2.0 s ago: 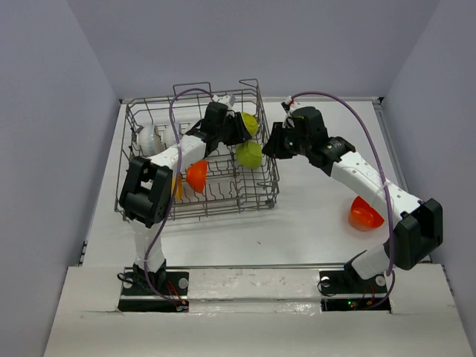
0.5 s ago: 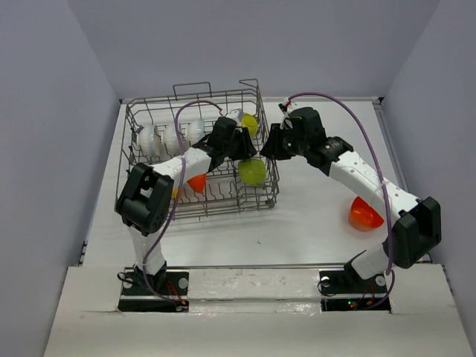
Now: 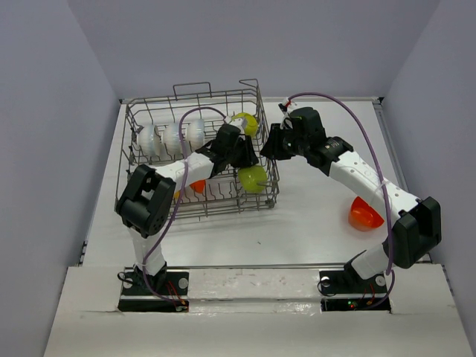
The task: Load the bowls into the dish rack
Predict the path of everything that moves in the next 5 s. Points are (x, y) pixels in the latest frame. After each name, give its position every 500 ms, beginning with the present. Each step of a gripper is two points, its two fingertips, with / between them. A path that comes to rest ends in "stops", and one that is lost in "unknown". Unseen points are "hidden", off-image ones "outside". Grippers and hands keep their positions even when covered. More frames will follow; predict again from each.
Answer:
red-orange square bowl: (367, 213) (367, 213) (367, 213) (367, 213) (367, 213) (367, 213) (367, 213) (367, 213) (367, 213) (366, 211) (357, 205)
robot's left gripper: (252, 161)/(259, 161) (251, 162)/(258, 162) (249, 161)/(259, 160) (248, 145)/(260, 145) (235, 127)/(248, 126) (221, 119)/(235, 117) (218, 116)/(232, 115) (216, 116)/(229, 116) stops
robot's right gripper: (262, 151)/(266, 151) (262, 151)/(266, 151) (262, 151)/(266, 150) (262, 149)/(266, 149) (258, 143)/(270, 142) (293, 121)/(317, 124) (342, 168)/(366, 176) (347, 189)/(362, 193) (351, 197)/(366, 201) (348, 201)/(356, 204) (344, 200)/(344, 200)

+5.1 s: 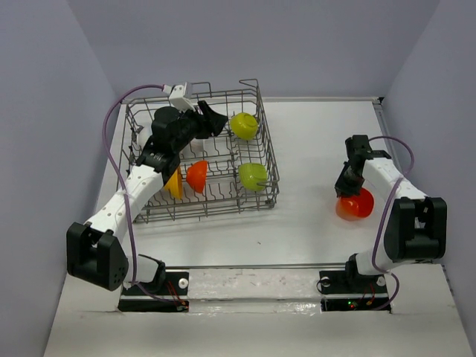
red-orange square bowl: (355, 204) (343, 190) (337, 184) stops
robot's left gripper: (214, 118)/(227, 117) (239, 116)/(254, 118) (247, 122)/(263, 124) (247, 123)/(264, 126) (246, 123)/(263, 126) (260, 128)/(277, 134) (327, 158)/(341, 171) (352, 176)/(362, 191) (349, 187)/(357, 201) (348, 186)/(356, 200) (345, 191)/(353, 205)
robot's right gripper: (340, 197)/(340, 197) (329, 182)/(329, 182) (324, 175)/(324, 175) (325, 175)/(325, 176) (323, 176)/(327, 179) (330, 147)/(338, 152) (388, 112)/(399, 121) (387, 118)/(400, 129) (383, 118)/(397, 129) (378, 121)/(391, 131) (375, 123)/(388, 133)

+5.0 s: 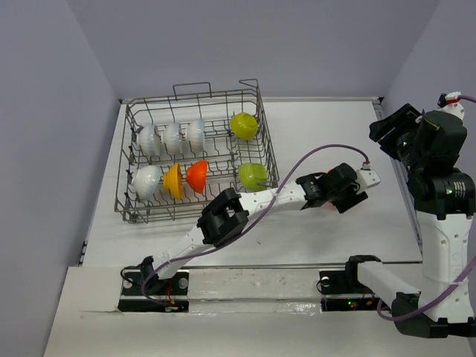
red-orange square bowl: (340, 185) (340, 185) (340, 185) (335, 186) (336, 167) (344, 134) (298, 137) (252, 140) (244, 143) (246, 139) (247, 135)
robot's left gripper: (345, 191)/(353, 205) (342, 192)/(350, 205) (344, 194)/(349, 202) (344, 197)/(345, 200) (352, 196)/(352, 196) (361, 142)/(361, 142) (251, 112)/(251, 112) (237, 124)/(237, 124) (239, 128)/(239, 128) (241, 125)/(241, 125) (242, 122)/(242, 122)
robot's right gripper: (375, 123)/(388, 133) (374, 123)/(388, 133) (374, 123)/(388, 133) (373, 123)/(387, 134) (378, 120)/(392, 131) (404, 103)/(418, 115) (352, 105)/(364, 114) (321, 121)/(333, 127) (297, 131)/(309, 136) (278, 141)/(291, 143) (263, 152)/(276, 152)

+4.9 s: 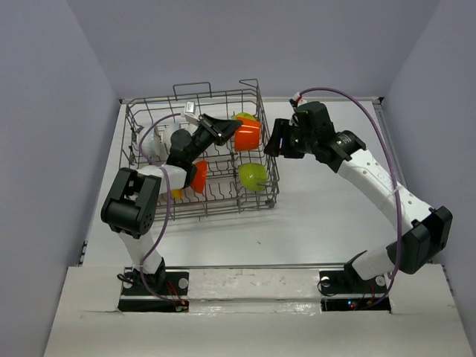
robot's right gripper: (264, 150)/(278, 151) (258, 156)/(271, 156) (257, 157)/(270, 157) stops

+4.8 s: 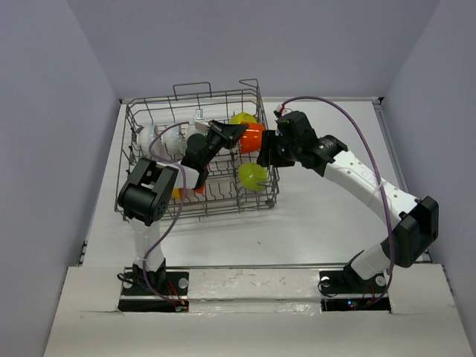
red-orange square bowl: (252, 138) (252, 139) (252, 140) (247, 133) (246, 129) (247, 132) (248, 143) stops
robot's left gripper: (248, 124)/(248, 124) (247, 126)/(247, 126) (246, 128)/(246, 127) (243, 120)/(244, 120) (246, 117)/(246, 117) (249, 122)/(249, 122) (251, 133)/(251, 133) (251, 136)/(251, 136) (250, 136)/(250, 136) (250, 135)/(250, 135) (251, 130)/(251, 130)

